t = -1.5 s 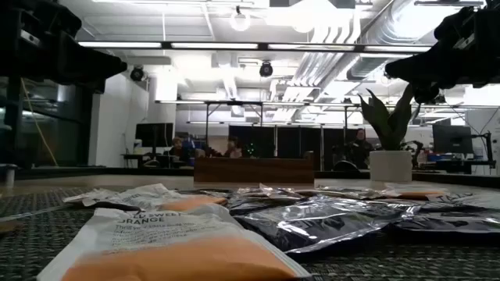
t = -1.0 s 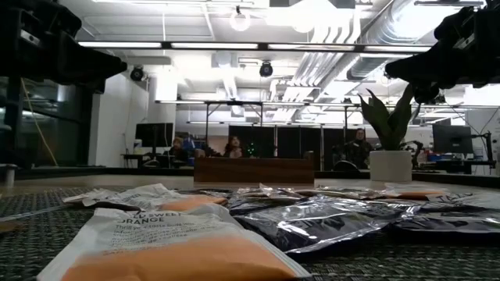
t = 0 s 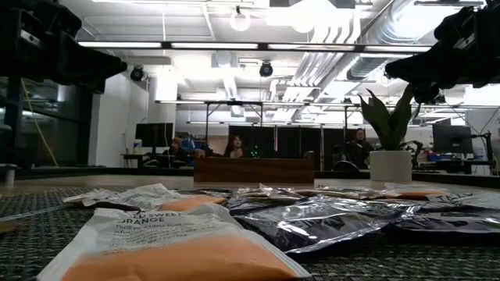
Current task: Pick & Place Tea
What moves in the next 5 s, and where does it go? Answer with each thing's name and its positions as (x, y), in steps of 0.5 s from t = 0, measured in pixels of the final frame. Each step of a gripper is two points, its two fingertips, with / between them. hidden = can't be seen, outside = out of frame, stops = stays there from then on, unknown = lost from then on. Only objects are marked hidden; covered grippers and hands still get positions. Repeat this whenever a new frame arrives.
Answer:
robot's right gripper: (385, 69)/(384, 70) (385, 69)/(384, 70) (385, 69)/(384, 70) (385, 69)/(384, 70) (385, 70)/(384, 71) (383, 97)/(383, 98) (392, 120)/(391, 131) (422, 144)/(421, 161) (427, 168)/(428, 183) (432, 175)/(431, 192) (421, 174)/(420, 190)

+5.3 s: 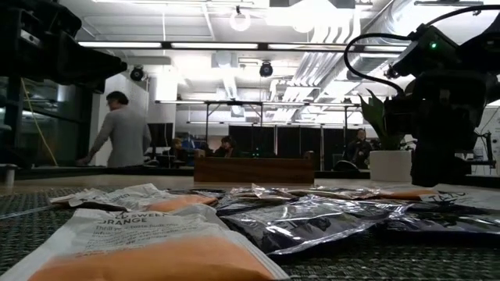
orange and white tea bag: (405, 191) (404, 190) (403, 192) (403, 193) (403, 193) (399, 189) (390, 186) (382, 169) (362, 140) (322, 126) (284, 129)
robot's right gripper: (416, 179)/(416, 194) (420, 176)/(419, 191) (413, 161)/(409, 177) (408, 170)/(404, 179) (404, 183)/(398, 186) (406, 205)/(401, 204) (407, 206)/(406, 206) (402, 181)/(402, 181) (358, 129)/(358, 129) (321, 103)/(321, 103) (284, 116)/(284, 116)

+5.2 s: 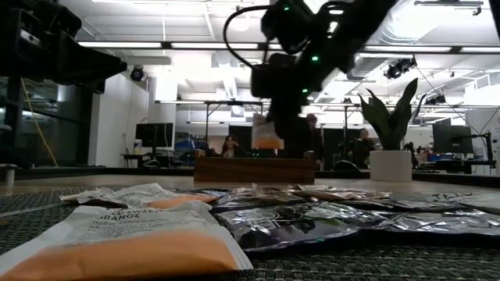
orange and white tea bag: (267, 132) (255, 141) (255, 144) (253, 150) (254, 151) (255, 151) (256, 151) (254, 159) stops
robot's right gripper: (265, 119)/(265, 119) (255, 130)/(255, 130) (255, 132)/(255, 132) (252, 138)/(252, 138) (253, 141)/(252, 136) (254, 135)/(254, 123) (259, 139)/(260, 128) (262, 147)/(262, 137) (271, 135)/(271, 124) (306, 142)/(299, 140) (322, 168)/(309, 168)

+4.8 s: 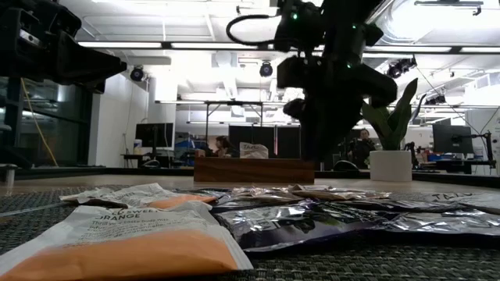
orange and white tea bag: (320, 190) (320, 189) (320, 189) (320, 188) (319, 188) (314, 182) (292, 162) (272, 138) (260, 124) (255, 139) (252, 147)
robot's right gripper: (319, 162)/(308, 161) (325, 181)/(311, 179) (324, 187)/(310, 185) (330, 193)/(316, 191) (324, 193)/(319, 192) (317, 188)/(316, 188) (294, 153)/(294, 153) (274, 124)/(274, 124) (265, 115)/(265, 115) (261, 130)/(261, 130) (256, 138)/(256, 138)

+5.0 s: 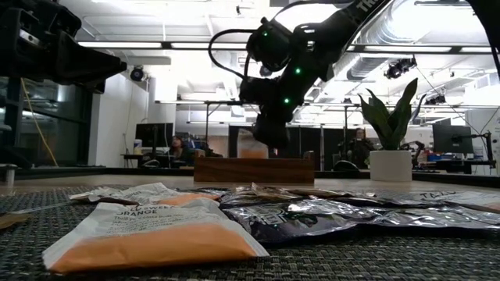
orange and white tea bag: (252, 146) (253, 159) stops
orange and white tea bag: (462, 201) (462, 201) (462, 201) (462, 201) (462, 201) (462, 201) (462, 201) (464, 202) (464, 202) (460, 187) (380, 150)
robot's right gripper: (256, 138)/(256, 138) (257, 140)/(259, 134) (259, 131)/(261, 124) (306, 134)/(303, 131) (379, 146)/(366, 146) (437, 162)/(416, 165) (468, 184)/(443, 188) (469, 199)/(444, 201) (454, 202)/(452, 202) (448, 172)/(447, 172) (348, 114)/(348, 114)

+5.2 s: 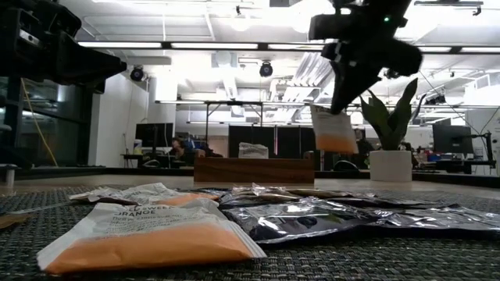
orange and white tea bag: (334, 130) (300, 130) (263, 128) (256, 140) (254, 150) (254, 159) stops
robot's right gripper: (333, 112)/(333, 112) (302, 115)/(302, 115) (262, 113)/(262, 113) (255, 131)/(255, 131) (253, 136)/(253, 135) (261, 133)/(261, 127) (256, 131)/(254, 127) (255, 126)/(249, 126) (246, 120)/(236, 122) (241, 105)/(225, 117) (211, 164)/(200, 168)

